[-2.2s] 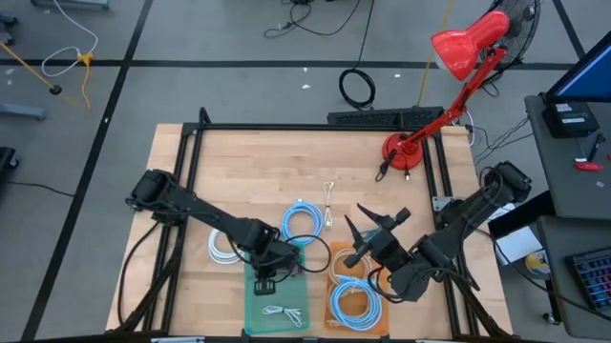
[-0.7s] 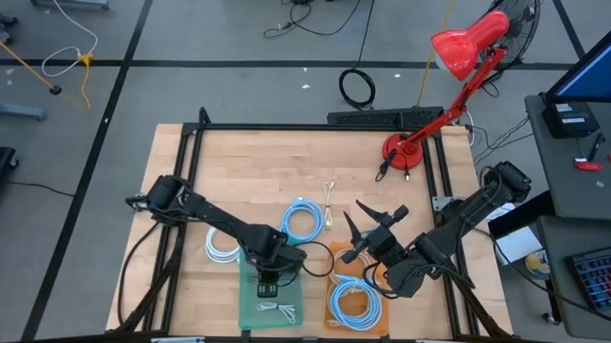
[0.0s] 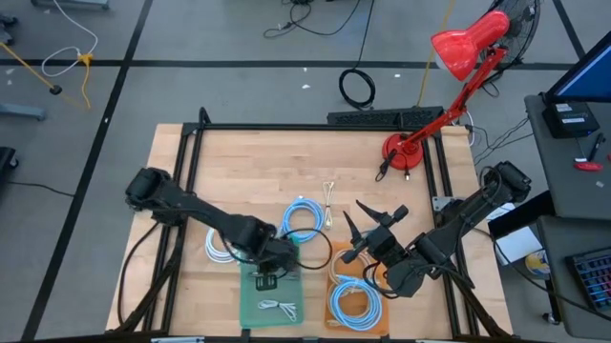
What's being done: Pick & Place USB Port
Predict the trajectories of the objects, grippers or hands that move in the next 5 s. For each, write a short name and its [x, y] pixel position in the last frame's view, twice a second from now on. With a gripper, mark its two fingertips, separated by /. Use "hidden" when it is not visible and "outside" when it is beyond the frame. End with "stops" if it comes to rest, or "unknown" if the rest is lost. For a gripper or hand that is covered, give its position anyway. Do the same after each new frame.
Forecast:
robot's left gripper: [273, 262]/[273, 267] [267, 254]/[268, 260] [254, 238]/[256, 244] [232, 205]/[235, 210] [220, 185]/[223, 189] [225, 192]/[228, 195] [232, 200]/[235, 204] stops
robot's right gripper: [345, 210]/[356, 201] [343, 208]/[353, 199] [311, 211]/[318, 200] [296, 217]/[299, 205] [275, 246]/[275, 233] [268, 257]/[268, 244] [298, 234]/[302, 223] [303, 217]/[308, 207] [299, 212]/[306, 203] [298, 192]/[303, 183] [301, 198]/[302, 188]

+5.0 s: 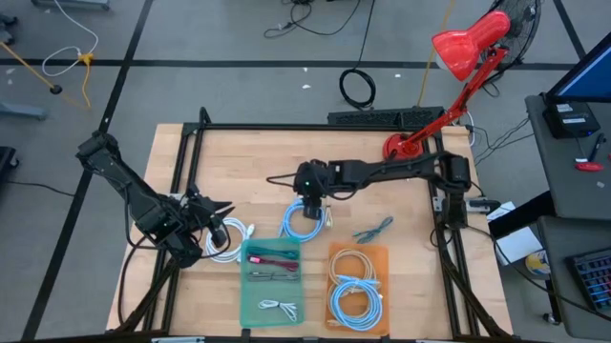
coiled blue cable: [303, 220] [303, 220] [303, 220] [303, 220] [303, 211] [304, 201] [312, 196] [328, 231] [344, 265] [354, 282] [359, 280]
robot's right gripper: [301, 198]/[302, 188] [304, 210]/[305, 201] [308, 211]/[309, 202] [308, 212]/[310, 203] [309, 211]/[311, 204] [310, 190]/[311, 190] [324, 178]/[324, 178] [334, 215]/[335, 214] [352, 250]/[353, 250] [373, 270]/[373, 270] [374, 264]/[375, 264]

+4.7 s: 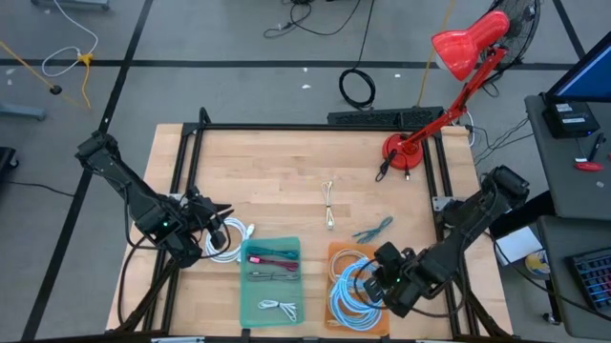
coiled blue cable: [358, 290] [360, 274] [358, 265] [359, 268] [359, 275] [361, 277] [357, 276] [357, 276] [357, 275] [356, 272] [356, 268]
robot's right gripper: [374, 271]/[374, 271] [377, 259]/[378, 259] [372, 258]/[373, 258] [370, 262]/[370, 262] [371, 272]/[371, 271] [374, 267]/[375, 267] [368, 266]/[373, 262] [347, 279]/[350, 275] [361, 309]/[361, 308] [360, 297]/[360, 297] [351, 303]/[351, 303]

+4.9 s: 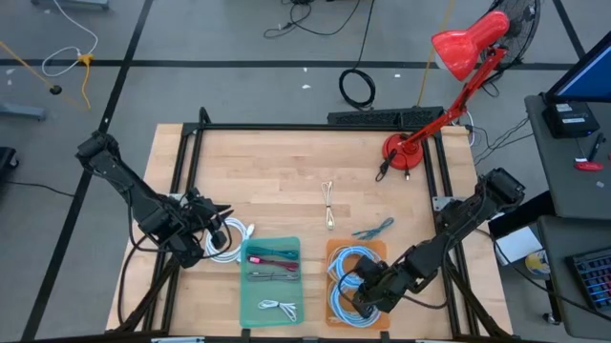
robot's left gripper: [232, 206]/[234, 210] [232, 206]/[234, 211] [232, 206]/[234, 211] [234, 203]/[236, 207] [235, 195]/[237, 199] [223, 193]/[227, 199] [225, 195]/[233, 204] [228, 196]/[235, 206] [239, 185]/[246, 195] stops
robot's right gripper: [355, 298]/[355, 298] [333, 278]/[333, 278] [318, 232]/[318, 232] [293, 198]/[293, 198] [293, 218]/[294, 216] [311, 217]/[312, 213] [325, 177]/[328, 175] [320, 192]/[322, 191] [315, 200]/[317, 199] [323, 200]/[326, 199] [310, 182]/[312, 181]

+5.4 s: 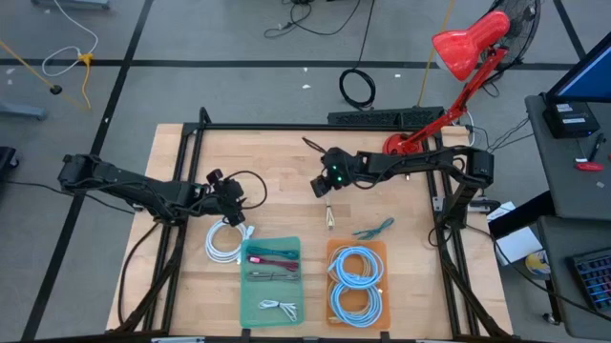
cream USB cable bundle: [328, 205] [328, 205] [328, 205] [328, 205] [328, 205] [328, 205] [326, 205] [313, 206] hidden [274, 262] [275, 279]
robot's right gripper: [313, 183]/[319, 180] [331, 204]/[342, 199] [322, 196]/[331, 189] [329, 208]/[340, 199] [323, 204]/[334, 195] [326, 204]/[336, 197] [327, 209]/[332, 205] [316, 205]/[316, 205] [292, 217]/[292, 217] [271, 255]/[271, 255] [267, 289]/[267, 289]

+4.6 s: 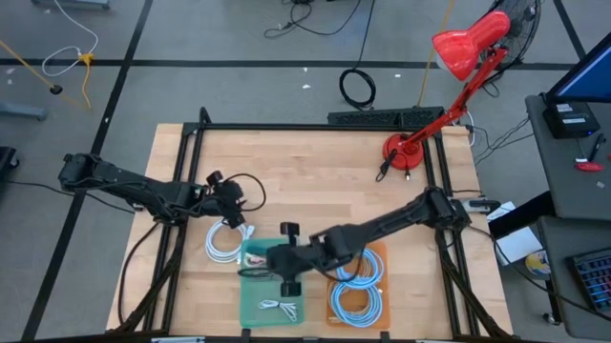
cream USB cable bundle: [274, 262] [276, 283] [279, 289] stops
robot's left gripper: [241, 188]/[247, 200] [234, 194]/[240, 205] [234, 196]/[240, 207] [234, 196]/[239, 207] [233, 195]/[239, 207] [232, 195]/[238, 207] [231, 195]/[236, 206] [230, 198]/[235, 210] [229, 205]/[235, 216] [226, 214]/[229, 226] [222, 214]/[226, 226]
robot's right gripper: [271, 260]/[271, 260] [272, 289]/[272, 289] [277, 291]/[277, 291] [282, 294]/[282, 294] [282, 295]/[282, 290] [280, 296]/[279, 288] [282, 227]/[285, 219] [309, 223]/[313, 217] [298, 191]/[301, 184] [334, 194]/[335, 186] [340, 196]/[341, 187]

